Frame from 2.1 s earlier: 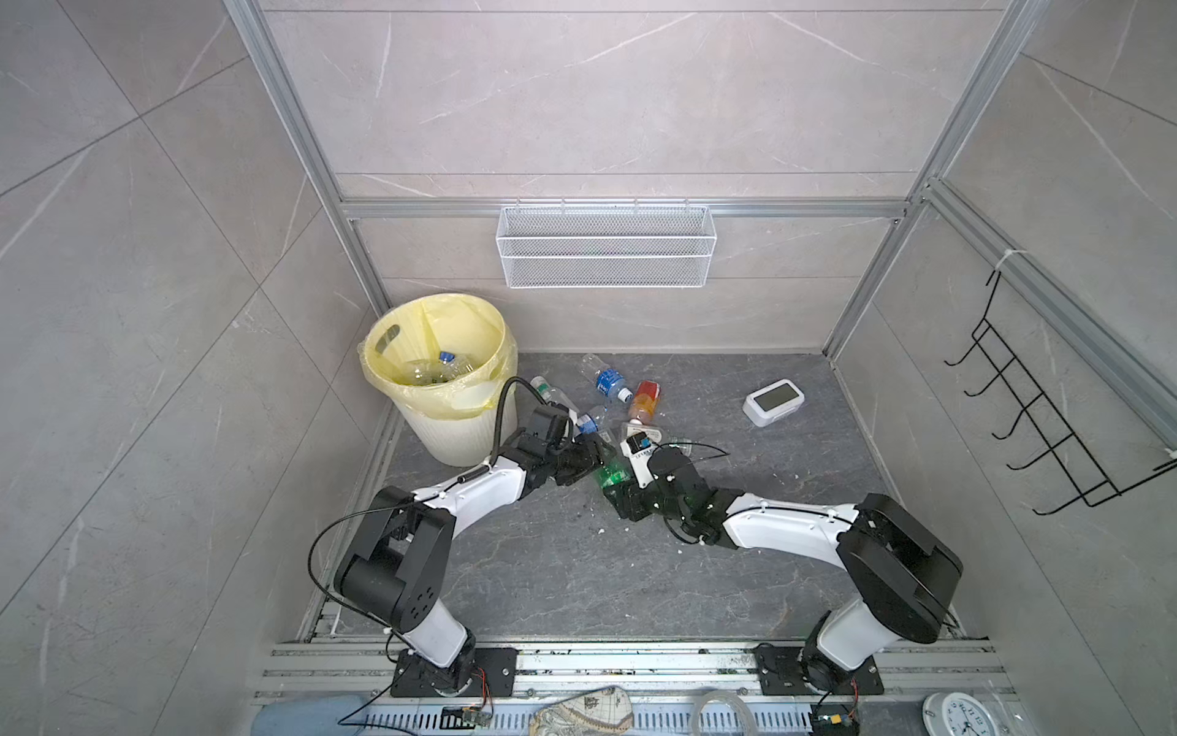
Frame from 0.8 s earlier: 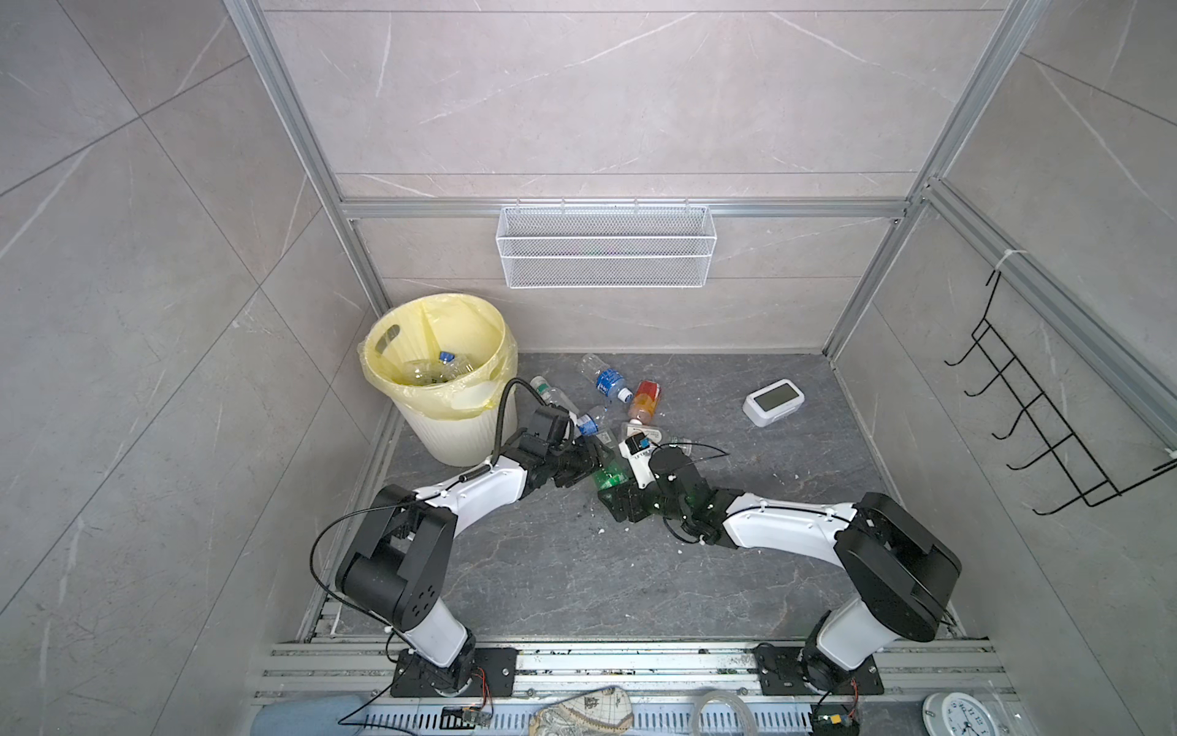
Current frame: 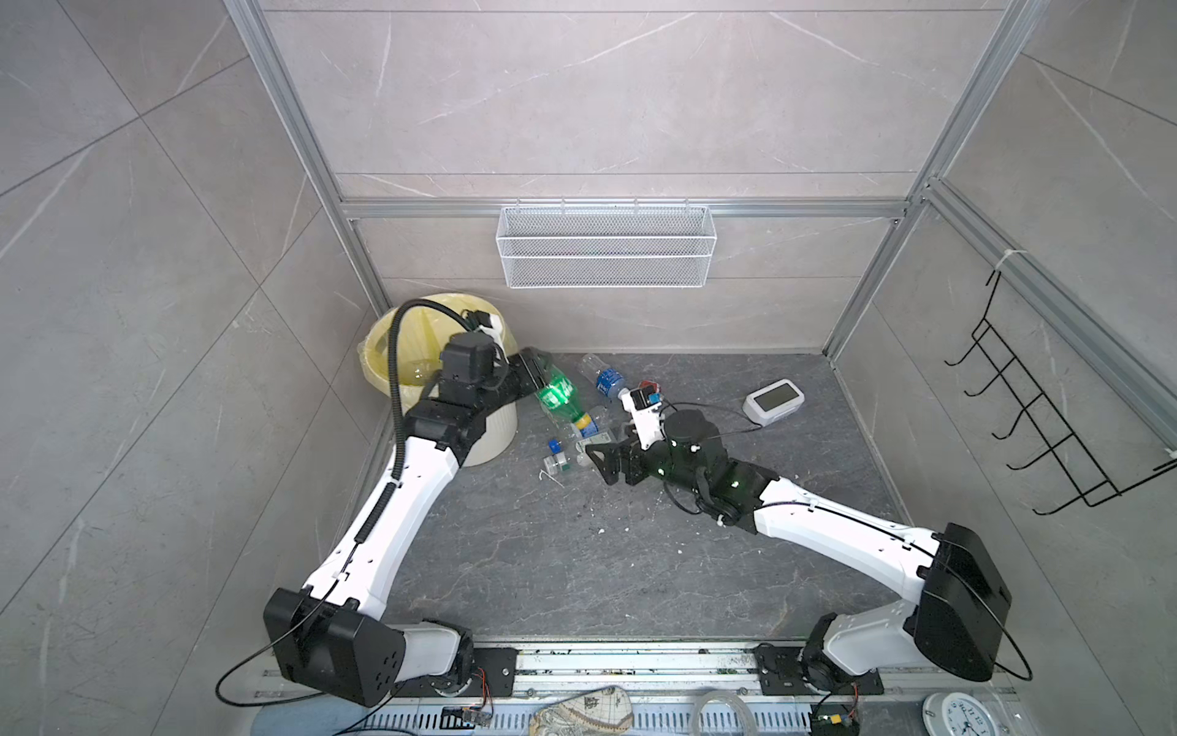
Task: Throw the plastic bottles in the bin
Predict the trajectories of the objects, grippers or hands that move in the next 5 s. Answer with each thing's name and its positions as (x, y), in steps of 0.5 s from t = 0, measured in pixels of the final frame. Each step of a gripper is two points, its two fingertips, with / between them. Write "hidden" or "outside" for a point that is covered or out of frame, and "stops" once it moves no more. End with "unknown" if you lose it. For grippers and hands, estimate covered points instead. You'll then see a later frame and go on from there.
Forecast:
green plastic bottle: (559, 396) (449, 313) (444, 365) stops
blue-label clear bottle: hidden (664, 469) hidden hidden (664, 469) (660, 470) (656, 471) (651, 474) (645, 479) (641, 482) (632, 478)
left gripper: (532, 386)/(546, 362) (419, 316)/(430, 280) (444, 329)/(456, 294) (525, 390)/(532, 359) (616, 458)/(616, 431) (618, 458)/(618, 431) (619, 458)/(621, 431) (620, 457)/(619, 428) (614, 455)/(609, 422) stops
right gripper: (605, 482)/(588, 447) (579, 462)/(555, 423) (586, 483)/(564, 448) (627, 472)/(618, 438) (673, 456)/(680, 423) (660, 469)/(667, 439) (647, 482)/(654, 455) (634, 499)/(641, 473) (634, 505)/(648, 485) stops

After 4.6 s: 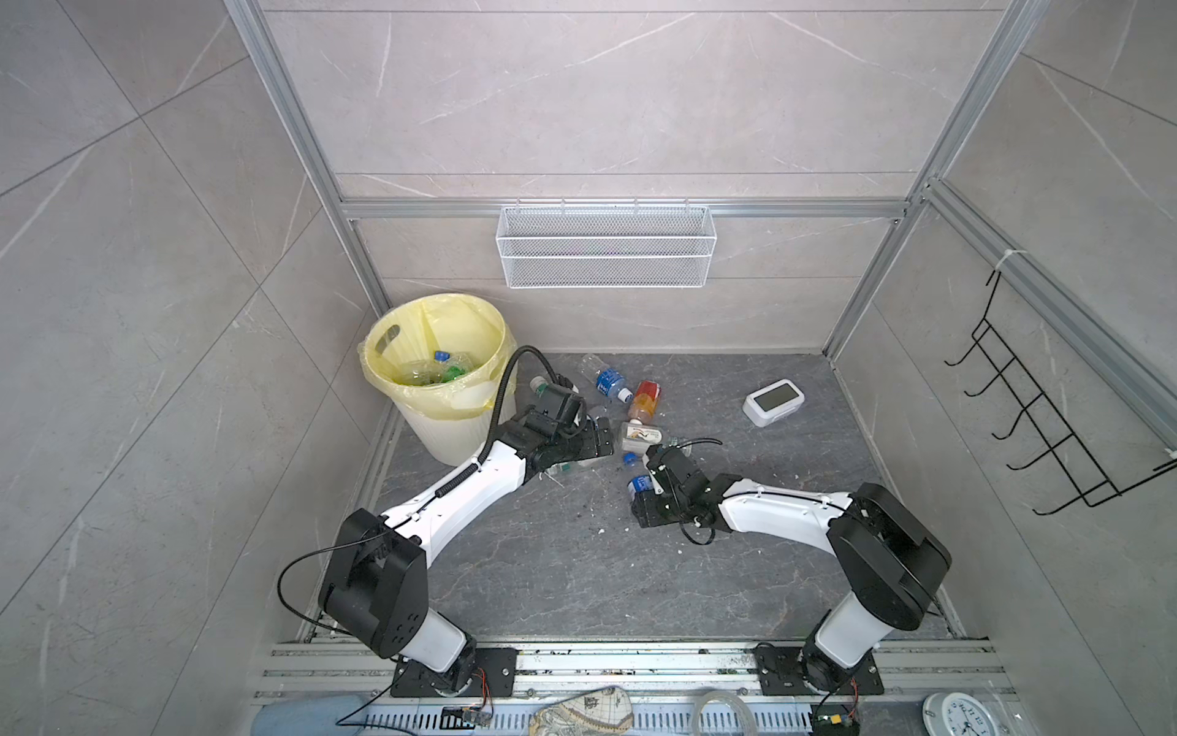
blue-label clear bottle: (640, 482) (630, 477) (620, 472) (610, 466) (600, 462) (589, 457) (556, 417) (496, 344) (468, 355) (439, 365) (416, 374)
left gripper: (612, 453)/(607, 418) (607, 452)/(608, 422) (602, 451)/(608, 427) (595, 450)/(607, 430) (584, 445)/(596, 424) (573, 441)/(586, 419) (539, 405)/(546, 375) (491, 344)/(486, 300) (529, 370)/(525, 330) (567, 397)/(564, 361) (600, 422)/(598, 389)
right gripper: (635, 508)/(655, 491) (625, 504)/(646, 489) (616, 500)/(638, 486) (610, 499)/(629, 484) (615, 507)/(619, 486) (620, 516)/(609, 488) (613, 504)/(590, 469) (596, 468)/(568, 428) (614, 463)/(591, 425) (633, 458)/(615, 422) (647, 450)/(636, 416)

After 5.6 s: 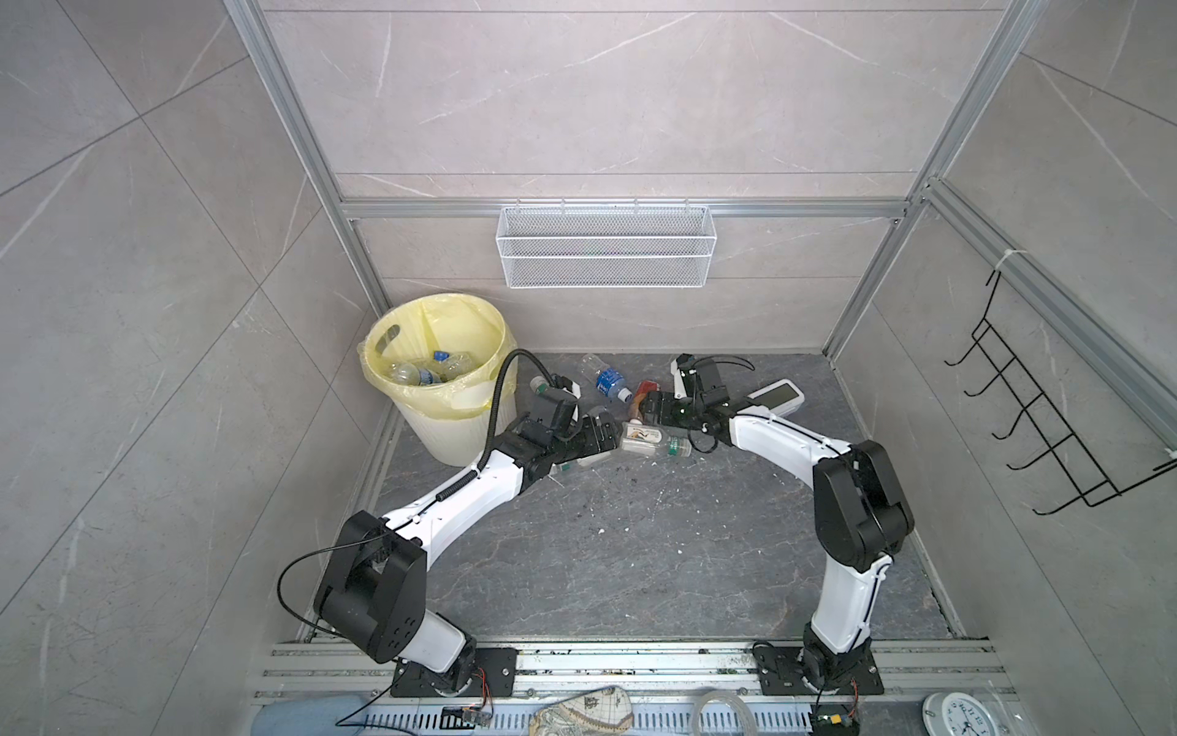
cream-label bottle with green band: (649, 440) (647, 443) (644, 447) (641, 450) (638, 451) (636, 451) (635, 445) (625, 436) (609, 433) (593, 430) (536, 374)
left gripper: (616, 445)/(609, 414) (618, 445)/(611, 414) (618, 445)/(611, 415) (618, 445)/(611, 416) (618, 445)/(611, 416) (618, 445)/(611, 416) (620, 445)/(612, 418) (623, 442)/(616, 416) (607, 434)/(605, 409) (591, 426)/(593, 402) (537, 377)/(535, 344)
right gripper: (642, 421)/(647, 396) (635, 436)/(640, 412) (636, 454)/(645, 431) (638, 473)/(650, 451) (635, 481)/(652, 463) (638, 484)/(655, 471) (636, 480)/(653, 467) (625, 475)/(644, 464) (625, 484)/(626, 466) (625, 493)/(608, 468) (610, 489)/(585, 459)

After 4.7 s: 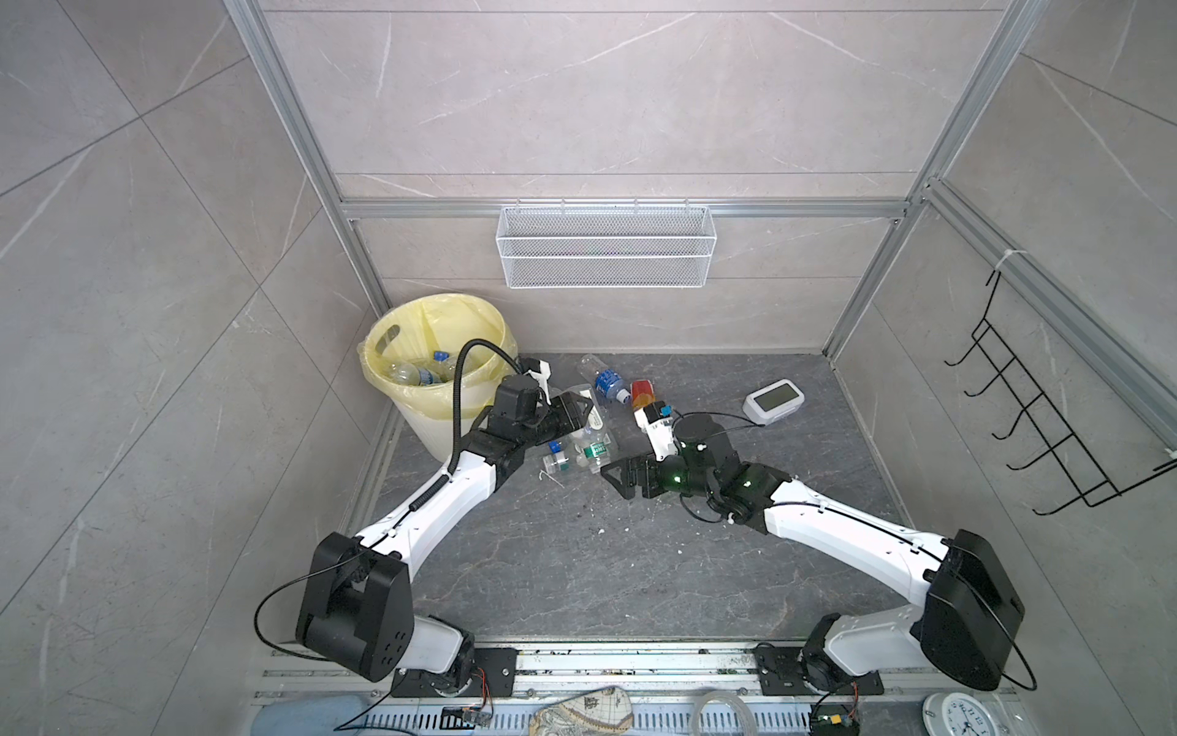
cream-label bottle with green band: (587, 429) (503, 337) (444, 300) (438, 350) hidden hidden (436, 342) stops
left gripper: (585, 423)/(588, 399) (505, 346)/(499, 307) (454, 304)/(437, 261) (475, 326)/(458, 296) (524, 349)/(522, 314) (556, 391)/(553, 361) (582, 425)/(578, 399) stops
right gripper: (625, 497)/(601, 469) (600, 484)/(575, 453) (583, 477)/(557, 443) (584, 481)/(560, 447) (587, 477)/(571, 445) (593, 469)/(590, 439) (596, 460)/(604, 433) (591, 452)/(600, 427) stops

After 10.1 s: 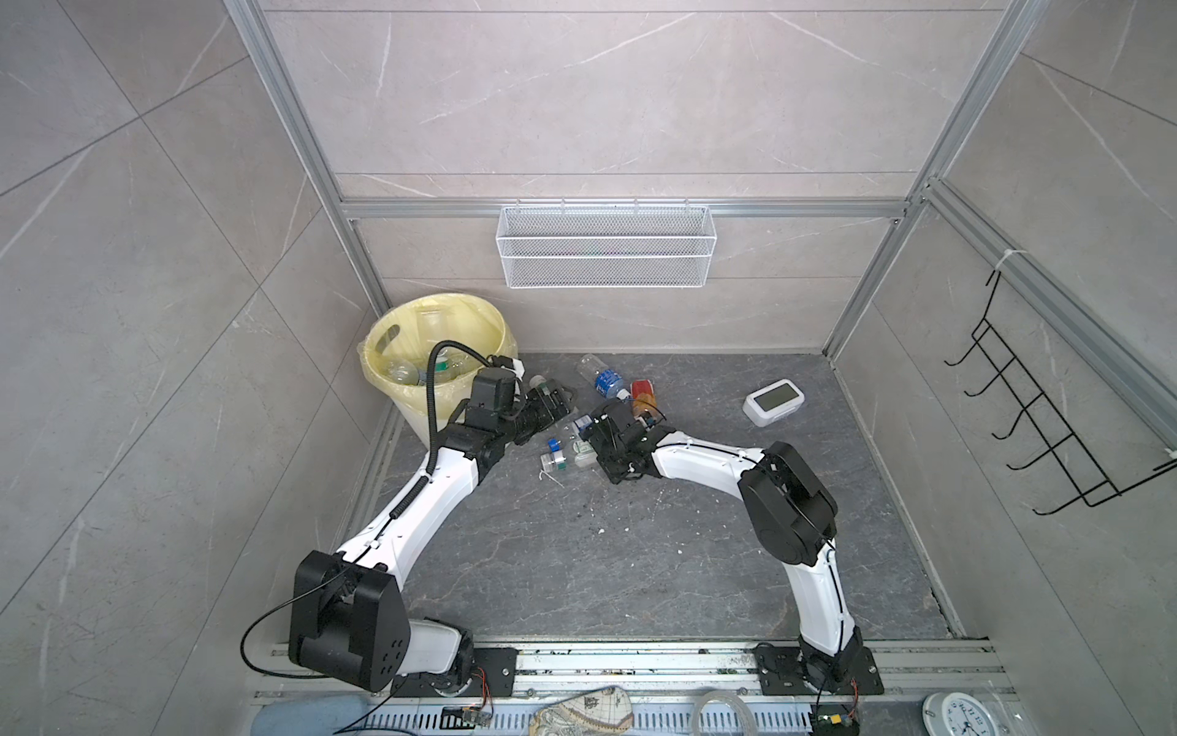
small white-label clear bottle: (574, 456) (574, 457) (572, 461) (570, 464) (569, 466) (586, 470) (603, 474) (613, 447) (619, 421) (616, 409) (614, 392)
left gripper: (570, 410)/(559, 385) (570, 409)/(559, 385) (570, 408)/(559, 383) (569, 408)/(558, 382) (568, 407)/(558, 382) (568, 417)/(565, 391) (568, 427)/(573, 400) (578, 433)/(586, 405) (591, 436)/(601, 411) (604, 437)/(617, 419) (611, 438)/(625, 423)
right gripper: (583, 436)/(601, 414) (588, 437)/(604, 411) (589, 437)/(604, 408) (584, 436)/(600, 410) (580, 436)/(597, 413) (595, 439)/(612, 432) (609, 441)/(627, 450) (620, 413)/(639, 427) (626, 386)/(646, 402) (620, 374)/(640, 391) (614, 361)/(636, 377)

